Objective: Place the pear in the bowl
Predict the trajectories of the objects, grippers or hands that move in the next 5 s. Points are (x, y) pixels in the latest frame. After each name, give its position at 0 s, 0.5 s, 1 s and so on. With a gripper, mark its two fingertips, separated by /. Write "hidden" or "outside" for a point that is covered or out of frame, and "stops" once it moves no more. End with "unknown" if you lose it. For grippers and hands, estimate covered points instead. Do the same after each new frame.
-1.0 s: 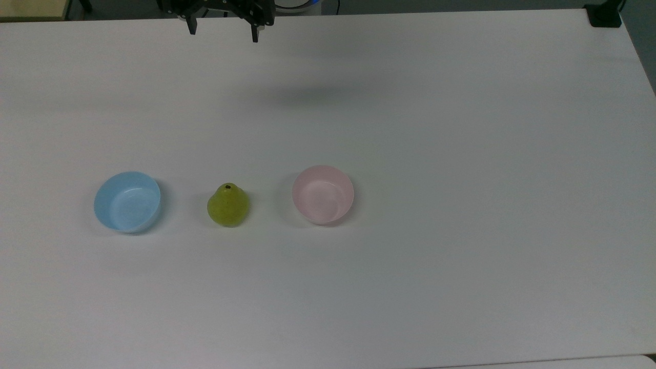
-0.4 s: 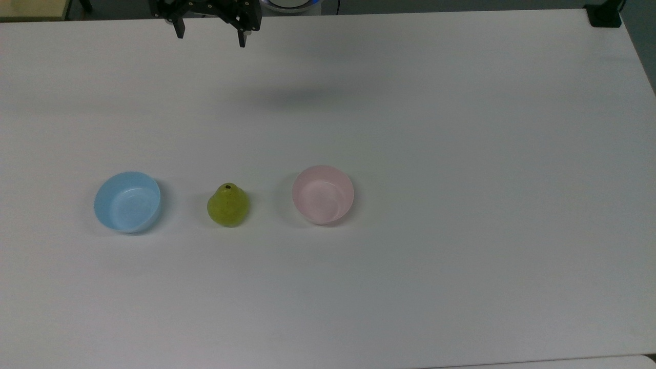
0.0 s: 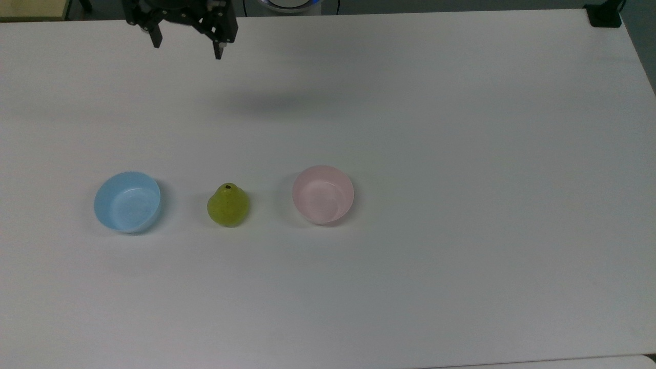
green pear: (229, 205) (229, 205) (229, 205) (228, 207) (226, 210) (222, 211) (263, 183) (310, 177) (323, 186) stops
black robot gripper: (157, 47)/(218, 58) (153, 66)/(213, 78) (167, 115)/(224, 123) (188, 170)/(240, 174) (201, 202)/(247, 206) (200, 208)/(244, 212) (241, 180)/(286, 184) (289, 174)/(333, 178) (303, 184)/(345, 187) (299, 188)/(349, 191) (272, 170)/(326, 177)

